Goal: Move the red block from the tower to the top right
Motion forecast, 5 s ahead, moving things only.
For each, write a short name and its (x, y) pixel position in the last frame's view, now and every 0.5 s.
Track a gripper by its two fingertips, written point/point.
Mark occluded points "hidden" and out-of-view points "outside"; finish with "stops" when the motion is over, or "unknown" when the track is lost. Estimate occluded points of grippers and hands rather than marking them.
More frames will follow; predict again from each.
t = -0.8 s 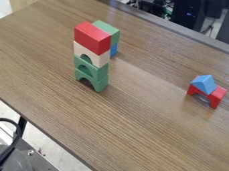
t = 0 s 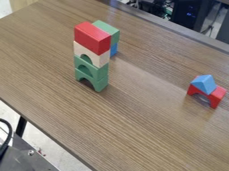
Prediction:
red rectangular block: (92, 38) (92, 38) (92, 38) (92, 38) (92, 38) (92, 38) (92, 38) (92, 39) (93, 38) (96, 35) (103, 25)
black robot gripper: outside outside outside (106, 14)/(131, 3) (102, 21)/(127, 10) (98, 27)/(122, 15) (97, 35)/(118, 24) (92, 36)/(112, 25) (88, 36)/(107, 25) (89, 35)/(103, 26) (95, 25)/(107, 18)

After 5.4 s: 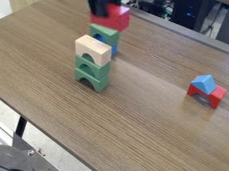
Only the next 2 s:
red rectangular block: (109, 16) (147, 26) (174, 50) (168, 53) (161, 56)
black robot gripper: (101, 16)/(112, 9) (138, 27)/(150, 19) (167, 51)/(177, 43) (161, 54)/(171, 46) (155, 56)/(164, 49)

